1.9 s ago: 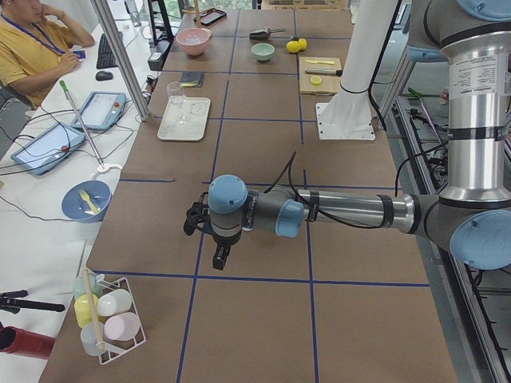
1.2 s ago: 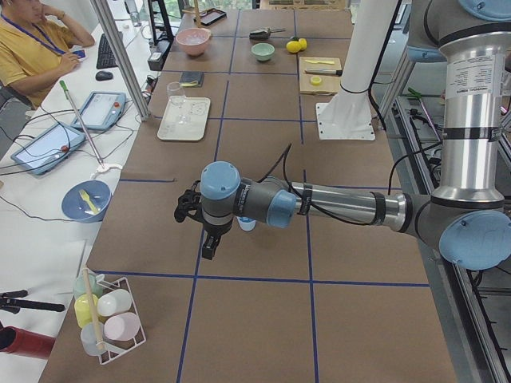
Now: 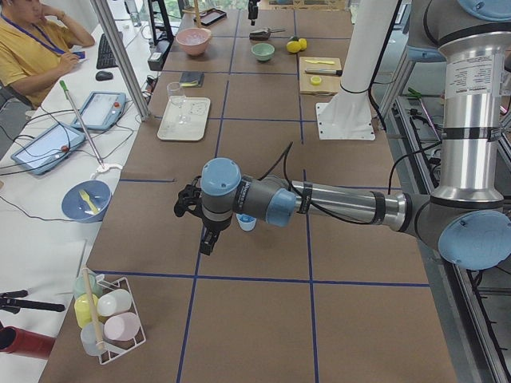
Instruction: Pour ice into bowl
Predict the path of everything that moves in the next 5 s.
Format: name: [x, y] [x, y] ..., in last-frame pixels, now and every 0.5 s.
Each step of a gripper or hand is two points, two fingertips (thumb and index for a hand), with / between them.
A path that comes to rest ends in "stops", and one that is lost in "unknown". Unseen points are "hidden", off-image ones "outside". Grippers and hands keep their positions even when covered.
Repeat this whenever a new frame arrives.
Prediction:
green bowl: [263, 52] [263, 52] [263, 52] [263, 52] [262, 55] [257, 73] [251, 90] [247, 107] [249, 122] [251, 129] [251, 129]
hand on the right: [44, 18]/[38, 11] [44, 18]/[38, 11] [44, 18]/[39, 11] [49, 9]/[44, 5] [53, 2]/[48, 0] [53, 3]/[47, 0] [52, 3]/[46, 0] [51, 4]/[45, 0] [46, 7]/[38, 2] [42, 10]/[34, 4] [40, 13]/[33, 6]
robot's right gripper: [254, 26]/[252, 20] [262, 39]/[260, 33] [263, 45]/[261, 40] [263, 47]/[262, 44] [262, 47]/[262, 46] [257, 48]/[257, 47] [251, 70]/[251, 70] [249, 101]/[249, 101] [251, 118]/[251, 118] [249, 120]/[250, 115] [234, 94]/[236, 85]

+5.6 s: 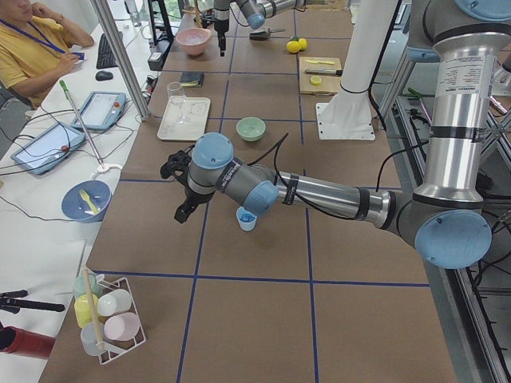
robot's left gripper: [184, 219]/[203, 198] [190, 201]/[207, 180] [211, 201]/[224, 181] [226, 207]/[234, 186] [236, 211]/[241, 190] [244, 218]/[248, 197] [247, 223]/[251, 203] [247, 225]/[250, 206] [246, 227]/[250, 208] stops
robot's right gripper: [223, 56]/[222, 48] [225, 39]/[222, 31] [229, 33]/[226, 26] [234, 30]/[231, 23] stops

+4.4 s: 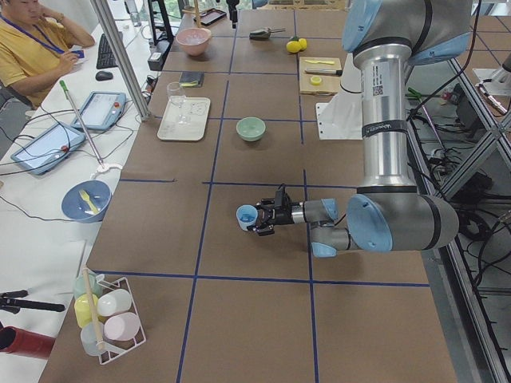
light blue cup: [247, 218] [246, 217] [245, 216] [244, 215] [243, 210] [237, 190] [230, 168] [224, 146] [232, 135] [243, 125] [243, 124]
robot's left gripper: [247, 228]/[250, 209] [245, 229]/[248, 210] [239, 228]/[241, 209] [237, 226]/[239, 211] [236, 219]/[239, 206] [226, 197]/[231, 188] [217, 166]/[223, 160] [214, 146]/[220, 141] [218, 137]/[223, 136] [235, 122]/[239, 128] [244, 113]/[246, 123]
robot's right gripper: [235, 28]/[233, 20] [235, 27]/[233, 20] [235, 27]/[233, 19] [235, 26]/[232, 19] [235, 26]/[232, 18] [237, 25]/[235, 18] [240, 24]/[238, 17] [241, 22]/[240, 15] [242, 21]/[240, 13] stops

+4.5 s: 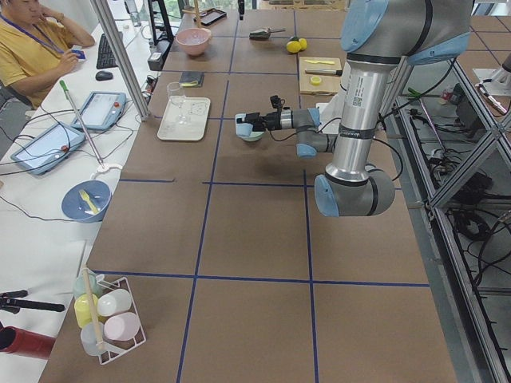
robot's left gripper: [236, 122]/[240, 127] [244, 112]/[246, 123] [235, 111]/[237, 122] [233, 116]/[235, 128] [237, 115]/[238, 128] [237, 111]/[239, 125] [237, 110]/[238, 124] [236, 107]/[238, 118] [234, 107]/[240, 110] [233, 98]/[241, 92] [225, 135]/[233, 128]

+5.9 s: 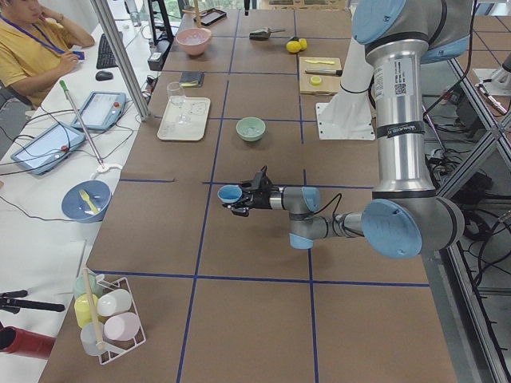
light blue cup: [231, 196] [229, 209] [231, 211] [234, 211] [237, 211] [239, 213] stops
hand on the left: [72, 51]/[79, 57] [72, 52]/[79, 57] [72, 51]/[79, 57] [71, 50]/[78, 56] [71, 50]/[78, 56] [70, 49]/[76, 54] [68, 48]/[74, 53] [47, 32]/[53, 35] [25, 16]/[32, 17] [13, 9]/[21, 8] [38, 30]/[44, 34]
hand on the right: [44, 19]/[38, 13] [40, 21]/[35, 13] [37, 19]/[32, 12] [34, 17]/[29, 10] [35, 17]/[30, 9] [36, 19]/[30, 12] [37, 21]/[30, 15] [44, 25]/[37, 22] [52, 29]/[44, 28] [57, 32]/[49, 34] [56, 32]/[48, 34]
robot's left gripper: [222, 205]/[227, 192] [220, 217]/[224, 203] [225, 219]/[229, 206] [227, 219]/[231, 206] [229, 219]/[233, 205] [233, 220]/[238, 202] [232, 211]/[237, 191] [225, 196]/[234, 178] [187, 199]/[203, 186] [160, 222]/[176, 205] [202, 243]/[212, 218]
robot's right gripper: [248, 15]/[247, 8] [248, 15]/[247, 8] [248, 16]/[247, 8] [248, 16]/[247, 8] [248, 15]/[247, 8] [247, 15]/[247, 8] [247, 15]/[247, 8] [247, 15]/[246, 8] [246, 15]/[245, 7] [245, 16]/[244, 9] [242, 30]/[242, 24]

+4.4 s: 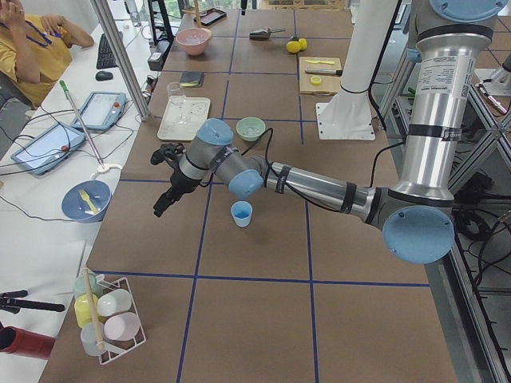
green bowl: [251, 129] [251, 129] [251, 129] [251, 129] [251, 129] [251, 129] [251, 129] [251, 129] [251, 129] [251, 124] [251, 115]
hand on the left: [8, 4]/[16, 2] [32, 25]/[39, 29] [51, 42]/[57, 49] [61, 51]/[67, 58] [72, 60]/[76, 67] [80, 46]/[86, 48] [89, 28]/[95, 26] [84, 25]/[90, 22] [59, 42]/[65, 46] [47, 47]/[53, 53] [47, 39]/[56, 43]
hand on the right: [57, 33]/[50, 34] [57, 32]/[49, 34] [55, 31]/[47, 33] [54, 31]/[45, 32] [53, 30]/[43, 31] [52, 27]/[43, 27] [50, 22]/[44, 22] [50, 22]/[44, 21] [50, 28]/[41, 26] [51, 30]/[42, 30] [54, 30]/[46, 31]
robot's left gripper: [158, 214]/[176, 200] [193, 238]/[205, 214] [211, 251]/[221, 226] [218, 262]/[229, 236] [223, 268]/[232, 241] [221, 271]/[230, 244] stops
robot's right gripper: [245, 15]/[244, 8] [243, 25]/[242, 19] [243, 47]/[243, 42] [248, 69]/[250, 62] [247, 86]/[250, 77] [248, 102]/[251, 92] [248, 117]/[250, 108] [251, 121]/[253, 115] [254, 122]/[254, 118] [254, 121]/[255, 119] [255, 116]/[255, 115]

